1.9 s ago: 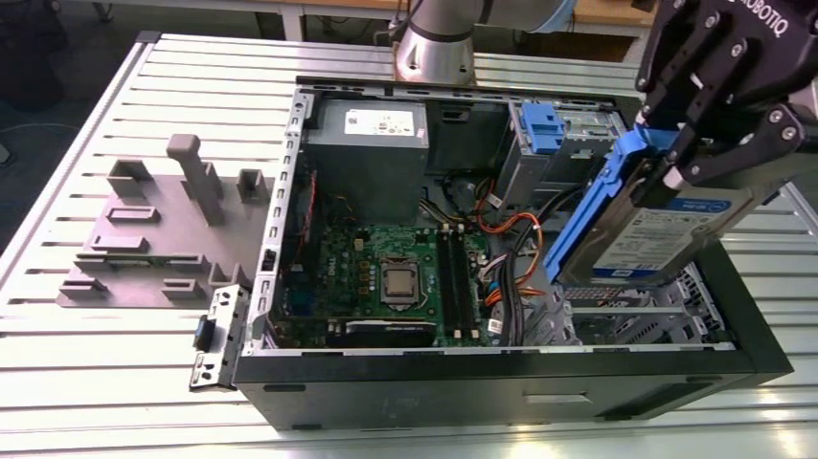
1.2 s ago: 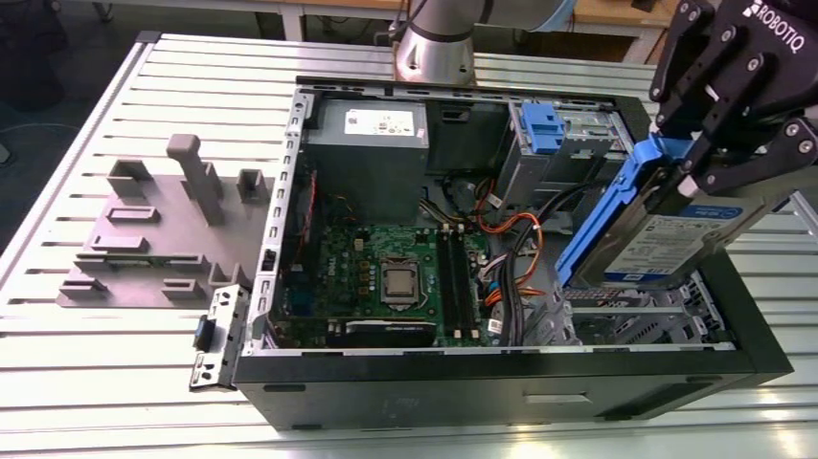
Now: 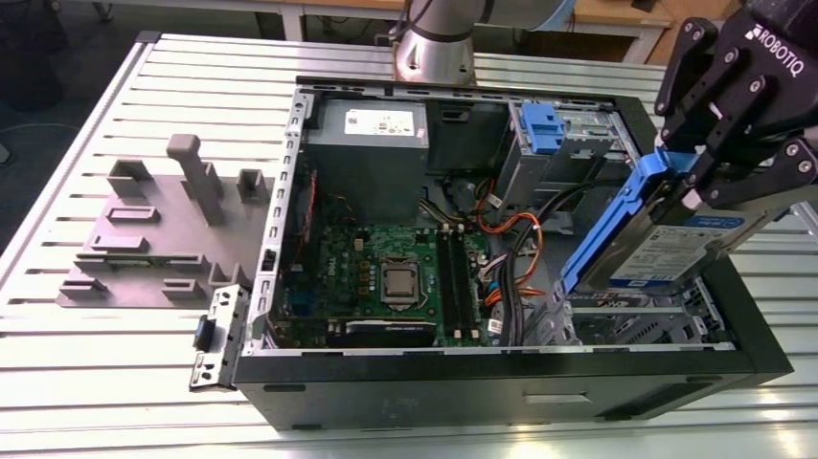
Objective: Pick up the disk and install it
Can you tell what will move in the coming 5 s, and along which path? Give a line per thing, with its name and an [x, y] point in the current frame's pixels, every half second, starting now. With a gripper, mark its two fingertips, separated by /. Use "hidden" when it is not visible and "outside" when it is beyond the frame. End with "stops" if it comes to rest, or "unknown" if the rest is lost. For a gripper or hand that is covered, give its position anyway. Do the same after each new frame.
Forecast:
hard disk in blue caddy: [676, 228] [678, 231] [678, 233] [677, 235] [676, 237] [676, 238] [668, 247] [647, 267] [630, 283] [613, 297] [597, 311]
gripper: [649, 186]/[663, 216] [651, 190]/[665, 220] [651, 193]/[665, 223] [649, 196]/[663, 225] [648, 198]/[661, 227] [647, 200]/[661, 229] [647, 200]/[661, 229] [646, 201]/[660, 231] [639, 205]/[655, 242] [633, 213]/[648, 249] [630, 228]/[638, 249]

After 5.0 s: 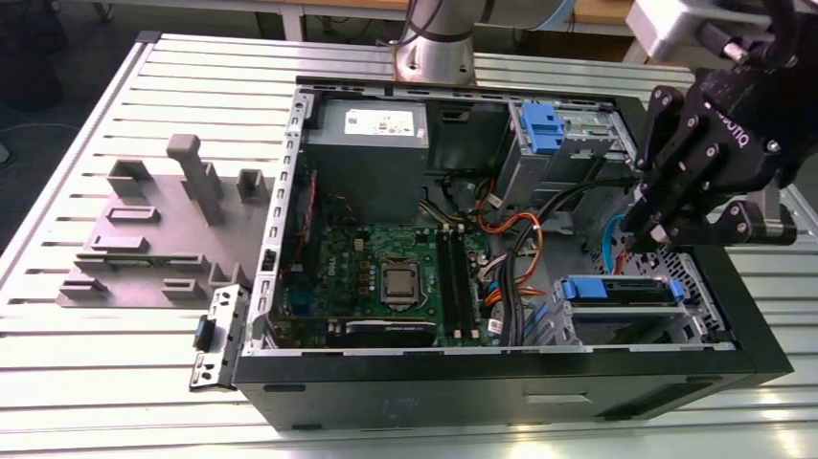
gripper: [630, 228]/[638, 249] [628, 244]/[628, 246] [623, 251]/[623, 252] [621, 258]/[622, 258] [620, 263]/[620, 264] [616, 267]/[616, 268] [616, 268]/[616, 268] [616, 268]/[616, 268] [623, 268]/[623, 269] [646, 269]/[646, 269] [664, 269]/[664, 269]

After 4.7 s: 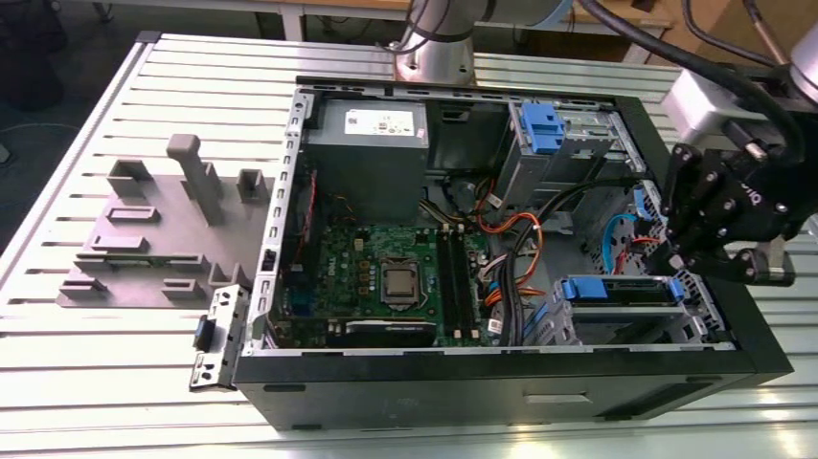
gripper: [655, 269]/[656, 270] [665, 265]/[665, 266] [667, 254]/[667, 254] [672, 253]/[673, 253] [683, 250]/[683, 251] [685, 248]/[685, 248] [685, 248]/[686, 249] [683, 245]/[683, 245] [681, 245]/[681, 246] [675, 240]/[676, 241] [672, 233]/[673, 234]

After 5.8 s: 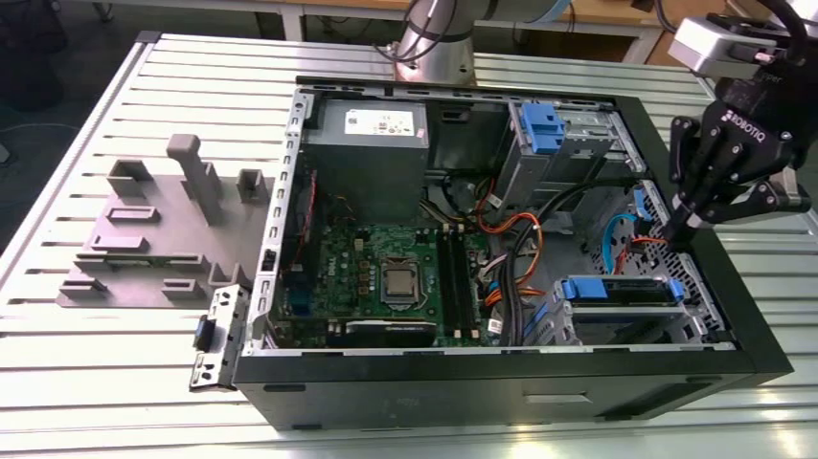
gripper: [675, 238]/[676, 239] [677, 240]/[677, 240] [676, 236]/[681, 241] [675, 231]/[685, 242] [671, 230]/[685, 245] stops

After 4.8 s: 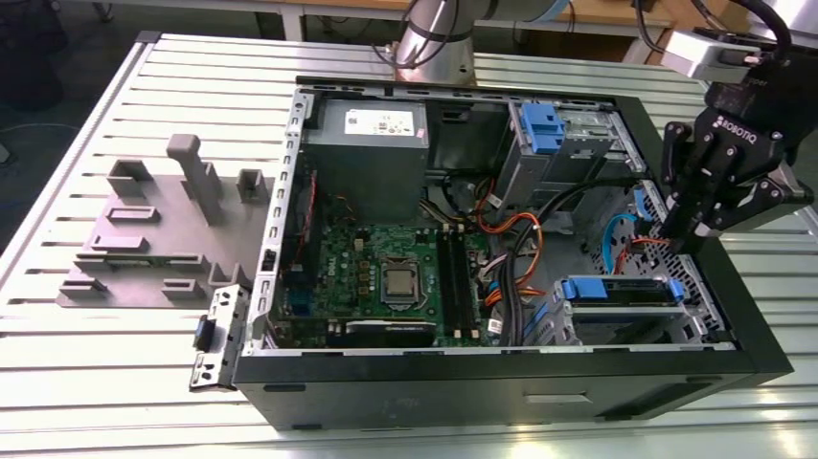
gripper: [671, 237]/[686, 252] [672, 238]/[685, 250] [676, 242]/[681, 246] [676, 239]/[681, 243] [671, 238]/[676, 243] [670, 239]/[675, 243] [668, 238]/[673, 243] [661, 236]/[665, 241] [660, 236]/[664, 241] stops

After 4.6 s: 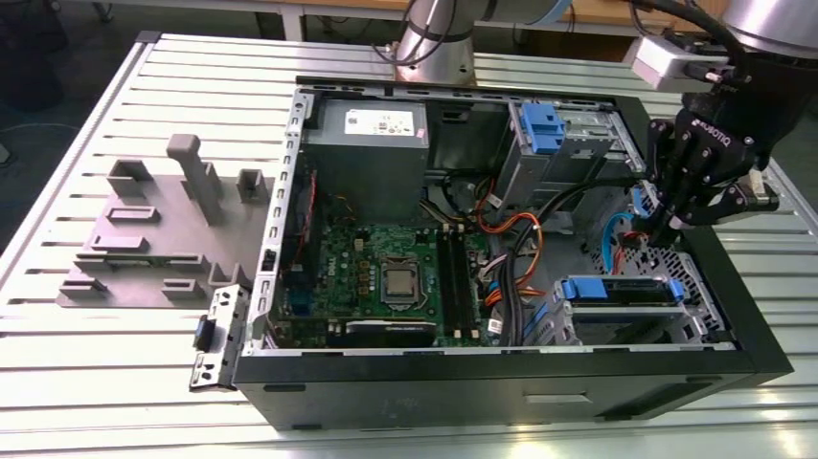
gripper: [657, 235]/[661, 240] [653, 234]/[657, 240] [647, 235]/[651, 240] [647, 235]/[651, 240] [647, 235]/[651, 241] [648, 238]/[652, 244] [650, 243]/[654, 248] [650, 243]/[653, 248] [652, 249]/[656, 255] [656, 259]/[660, 265] [651, 263]/[655, 269]

